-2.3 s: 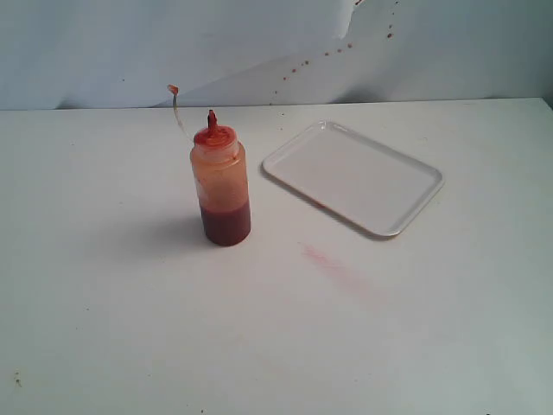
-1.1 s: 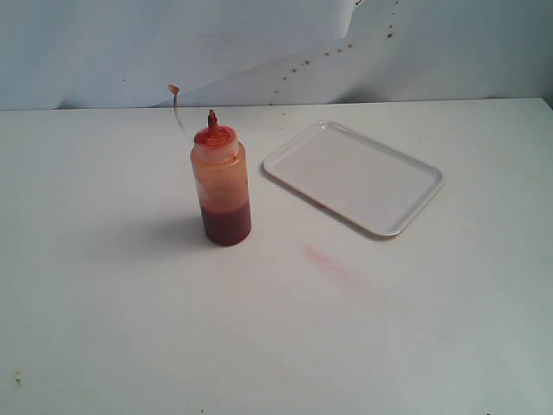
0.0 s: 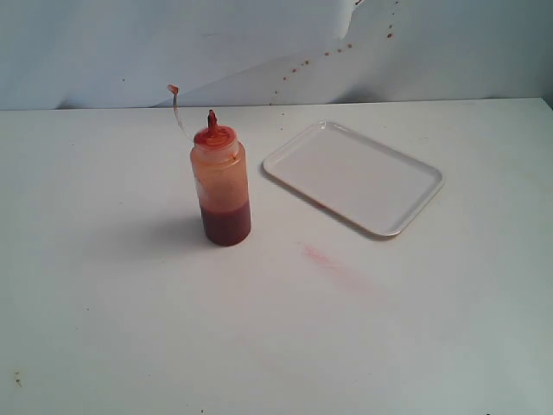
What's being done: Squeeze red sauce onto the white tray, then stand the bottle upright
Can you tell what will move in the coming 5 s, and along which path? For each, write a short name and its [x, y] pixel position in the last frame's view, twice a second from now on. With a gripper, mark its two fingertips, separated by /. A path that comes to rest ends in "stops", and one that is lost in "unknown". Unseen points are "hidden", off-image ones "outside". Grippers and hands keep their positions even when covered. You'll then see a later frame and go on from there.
robot's left gripper: outside outside outside [47, 186]/[48, 186] [110, 224]/[110, 224] [180, 237]/[180, 237] [171, 231]/[194, 252] [171, 201]/[214, 241] [186, 202]/[223, 241] [216, 194]/[246, 234] [236, 191]/[266, 230]

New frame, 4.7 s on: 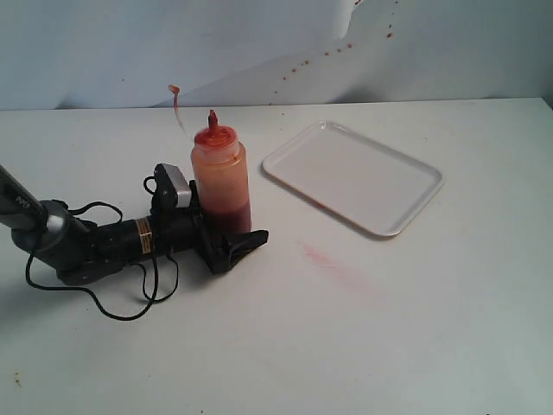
red sauce squeeze bottle: [221, 185] [226, 180] [229, 179] [232, 182] [223, 182] [206, 186] [203, 187] [203, 185] [201, 182] [192, 113] [234, 39]
robot's left gripper: [238, 192]/[267, 233] [235, 195]/[260, 225] [238, 196]/[260, 222] [241, 196]/[261, 225] [232, 193]/[249, 226] [219, 199]/[231, 232] [220, 201]/[232, 235] [219, 200]/[232, 233] [217, 194]/[231, 227] [203, 133]/[229, 159] [199, 59]/[231, 93]
robot's right gripper: outside outside outside outside outside outside outside outside [475, 22]/[475, 22] [416, 40]/[416, 40] [437, 29]/[437, 29]

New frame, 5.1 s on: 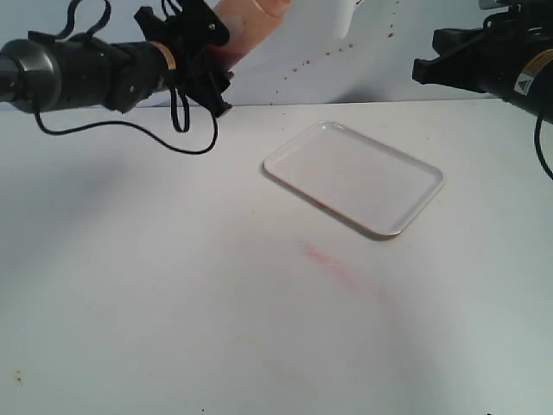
red sauce squeeze bottle: [245, 24] [280, 31] [289, 46] [284, 54] [287, 65] [287, 72] [286, 72] [284, 70] [284, 69] [288, 74] [290, 77]
robot's left gripper: [201, 41]/[231, 78] [222, 29]/[233, 74] outside/[233, 40] outside/[223, 29] [269, 0]/[239, 34] [271, 5]/[240, 37] [270, 5]/[238, 36] [272, 6]/[240, 36] [278, 9]/[245, 38] [282, 12]/[249, 39] [282, 13]/[250, 41]
robot's right gripper: [440, 38]/[440, 38] [442, 42]/[442, 42] [437, 35]/[444, 33] [395, 34]/[469, 0] [335, 70]/[369, 41] [321, 93]/[347, 69] [285, 100]/[315, 66] [289, 92]/[323, 59] [287, 98]/[320, 64] [283, 104]/[302, 76] [285, 101]/[301, 78]

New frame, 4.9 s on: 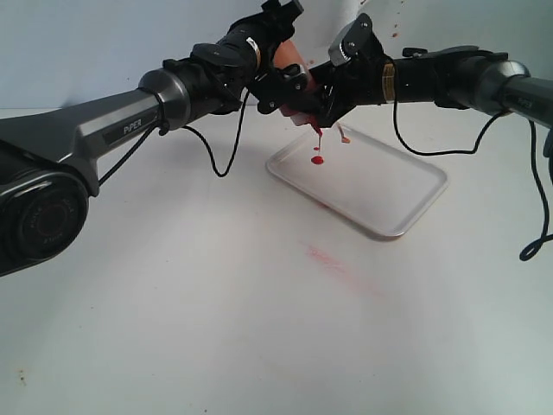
red sauce squeeze bottle: [290, 77] [290, 77] [291, 79] [288, 80] [288, 80] [289, 55] [80, 84] [102, 92] [143, 106] [200, 143] [208, 149]
robot's left gripper: [282, 13]/[250, 41] [282, 15]/[250, 42] [282, 15]/[249, 42] [281, 16]/[248, 43] [281, 16]/[248, 43] [266, 5]/[240, 40] [93, 117]/[143, 131] [98, 119]/[148, 134] [150, 128]/[190, 150] [223, 176]/[245, 206] [231, 181]/[252, 213]
robot's right gripper: [285, 102]/[302, 78] [279, 105]/[306, 67] [272, 109]/[297, 73] [279, 101]/[298, 77] [286, 104]/[314, 70] [352, 51]/[352, 51] [495, 169]/[495, 169] [495, 167]/[495, 167] [495, 167]/[495, 167] [475, 174]/[475, 174] [458, 181]/[458, 181]

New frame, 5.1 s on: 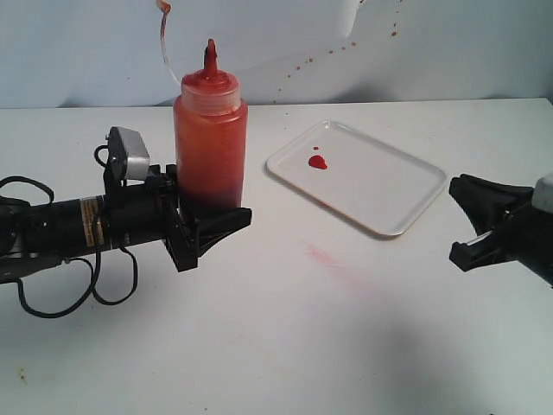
red sauce squeeze bottle: [210, 150] [210, 150] [217, 164] [213, 174] [209, 195] [204, 217] [198, 226] [197, 227] [186, 226] [184, 227] [190, 233]
robot's left gripper: [231, 181]/[252, 213] [231, 181]/[252, 213] [236, 192]/[254, 228] [238, 200]/[255, 237] [220, 226]/[236, 266] [211, 250]/[223, 293] [201, 258]/[216, 299] [182, 249]/[214, 294] [95, 218]/[147, 263] [29, 200]/[101, 225] [13, 183]/[74, 188]
robot's right gripper: [454, 183]/[457, 182] [360, 216]/[387, 188] [242, 195]/[285, 141] [184, 176]/[233, 135] [170, 196]/[207, 164] [182, 220]/[216, 187] [172, 231]/[207, 198] [173, 237]/[205, 200] [154, 229]/[186, 190] [156, 256]/[186, 215] [174, 249]/[206, 211]

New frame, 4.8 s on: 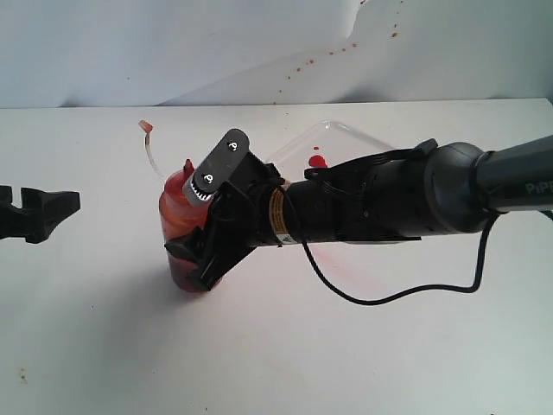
robot's left gripper: [15, 194]/[79, 201] [12, 182]/[73, 188] [12, 182]/[73, 188] [21, 172]/[79, 179] [42, 145]/[90, 157] [62, 157]/[99, 166] [82, 170]/[82, 170] [82, 170]/[82, 170] [82, 169]/[82, 169] [82, 169]/[82, 169] [87, 176]/[87, 176]
robot's right gripper: [169, 247]/[199, 206] [171, 251]/[207, 209] [155, 261]/[201, 196] [159, 220]/[204, 157] [346, 94]/[346, 94] [482, 94]/[482, 94] [541, 111]/[541, 111] stops

